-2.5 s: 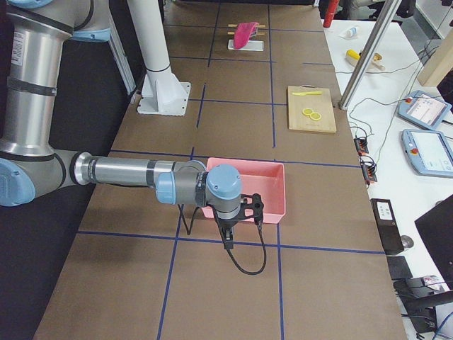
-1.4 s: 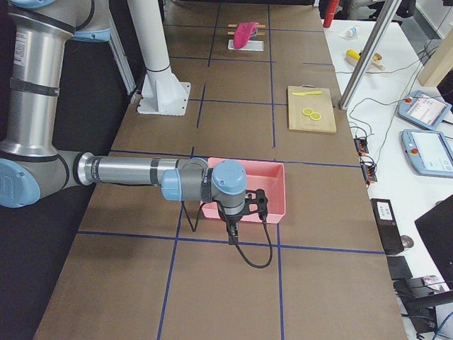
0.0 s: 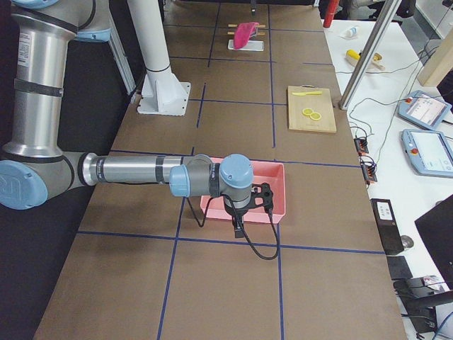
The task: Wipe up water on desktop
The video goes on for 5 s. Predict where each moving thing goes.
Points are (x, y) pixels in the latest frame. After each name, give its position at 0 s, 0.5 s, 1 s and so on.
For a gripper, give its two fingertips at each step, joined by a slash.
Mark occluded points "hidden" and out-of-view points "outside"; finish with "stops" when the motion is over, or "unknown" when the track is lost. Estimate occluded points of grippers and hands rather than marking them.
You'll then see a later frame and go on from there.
pink cloth: (244, 34) (244, 34) (244, 35) (245, 35) (246, 35) (252, 36) (255, 47) (256, 62) (257, 75) (256, 80) (255, 84)
robot's left gripper: (253, 11)/(253, 16) (252, 19)/(251, 25) (252, 22)/(251, 27) (252, 25)/(252, 26) (252, 24)/(252, 24) (258, 23)/(258, 23) (256, 37)/(257, 37) (255, 50)/(256, 50) (258, 61)/(259, 61) (257, 65)/(258, 65) (252, 69)/(253, 69)
robot's right gripper: (236, 208)/(238, 232) (235, 208)/(238, 232) (235, 208)/(238, 233) (235, 209)/(238, 233) (235, 208)/(238, 233) (239, 202)/(244, 225) (246, 180)/(259, 198) (255, 145)/(272, 157) (255, 108)/(272, 115) (243, 87)/(260, 90) (238, 81)/(255, 83)

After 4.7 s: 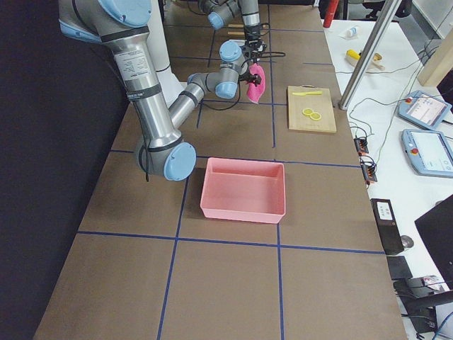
pink cloth: (256, 83) (254, 85) (251, 86) (249, 88) (248, 90) (248, 94) (253, 102) (251, 107) (248, 114) (244, 126) (241, 128)
robot's left gripper: (255, 67)/(256, 67) (250, 70)/(251, 70) (248, 71)/(249, 70) (248, 71)/(250, 71) (243, 69)/(253, 68) (241, 59)/(253, 61) (243, 41)/(246, 49) (250, 20)/(247, 28) outside/(250, 5) outside outside
robot's right gripper: (240, 82)/(256, 85) (238, 80)/(254, 83) (238, 80)/(254, 83) (243, 81)/(248, 82) (245, 83)/(246, 83) (247, 90)/(248, 91) (253, 97)/(254, 98) (252, 102)/(252, 102) (249, 110)/(249, 111) (245, 121)/(245, 122) (243, 136)/(243, 137)

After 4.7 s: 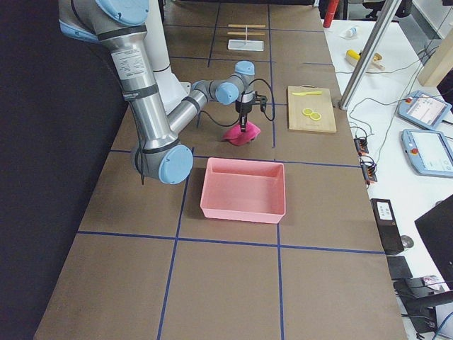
pink cloth: (242, 133) (240, 123) (237, 114) (237, 116) (237, 121) (237, 131) (238, 134) (240, 105) (247, 105) (252, 123) (254, 143)
robot's right gripper: (243, 130)/(243, 131) (241, 131)/(241, 132) (239, 105)/(239, 105) (238, 102)/(238, 103) (239, 123)/(239, 124) (236, 145)/(236, 145) (240, 129)/(240, 130) (242, 101)/(242, 102) (248, 101)/(248, 102) (259, 111)/(259, 112) (257, 140)/(257, 141)

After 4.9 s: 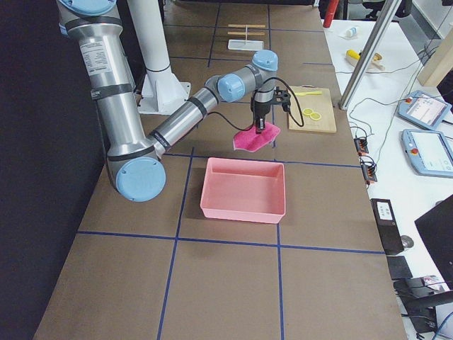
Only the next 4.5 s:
pink cloth: (256, 137) (251, 159) (250, 177) (249, 193) stops
robot's right gripper: (258, 131)/(258, 132) (254, 160)/(254, 161) (252, 163)/(253, 165) (251, 157)/(254, 171) (251, 155)/(254, 174) (239, 181)/(244, 203) (227, 204)/(230, 228) stops

